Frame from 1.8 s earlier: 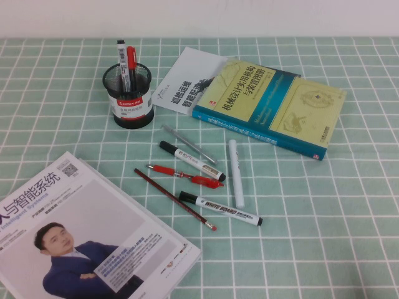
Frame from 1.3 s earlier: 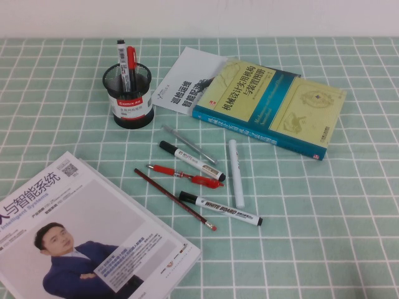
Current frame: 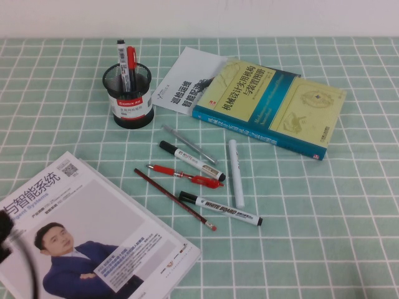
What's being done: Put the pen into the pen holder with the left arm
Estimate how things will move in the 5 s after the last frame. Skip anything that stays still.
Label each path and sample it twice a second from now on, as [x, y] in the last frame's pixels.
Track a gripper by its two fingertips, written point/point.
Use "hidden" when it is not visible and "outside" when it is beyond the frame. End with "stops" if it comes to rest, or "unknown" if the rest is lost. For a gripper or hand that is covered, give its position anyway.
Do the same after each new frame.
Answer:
red pencil with eraser: [175, 199] [175, 199] [175, 199] [175, 199] [175, 199] [175, 199] [175, 199] [175, 199] [180, 198] [176, 192] [173, 168]
whiteboard marker with black cap: [221, 209] [221, 209] [221, 209] [221, 209] [221, 209] [221, 209] [221, 209] [221, 209] [222, 206] [226, 198] [226, 198]
robot's left gripper: [2, 222]/[2, 222] [64, 187]/[64, 187] [109, 174]/[109, 174] [146, 184]/[146, 184] [152, 192]/[152, 192] [169, 176]/[163, 187] [169, 184]/[162, 196] [173, 186]/[166, 196] [177, 189]/[172, 197] [172, 192]/[171, 193] [162, 174]/[162, 175]

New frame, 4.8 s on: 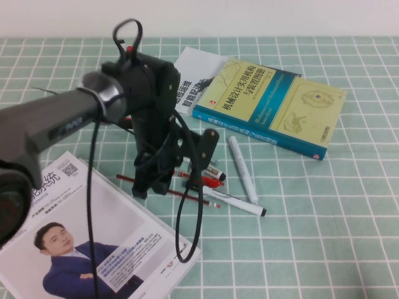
red pencil with eraser: [168, 191] [180, 133] [144, 83] [115, 42] [113, 40] [110, 39] [103, 46] [110, 42] [115, 52] [121, 67] [123, 70]
robot's left gripper: [163, 190]/[163, 191] [174, 135]/[175, 136] [152, 91]/[154, 92] [113, 49]/[115, 49] [102, 23]/[103, 23] [109, 31]/[110, 31] [104, 48]/[105, 48] [110, 43]/[111, 43] [114, 57]/[115, 57] [108, 56]/[121, 56] [87, 20]/[91, 20]

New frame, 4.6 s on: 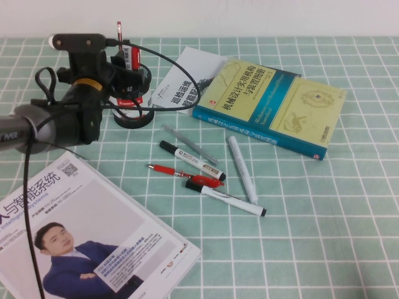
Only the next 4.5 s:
robot's left gripper: [107, 55]/[121, 55] [76, 18]/[78, 18] [7, 116]/[7, 116] outside outside outside outside stops

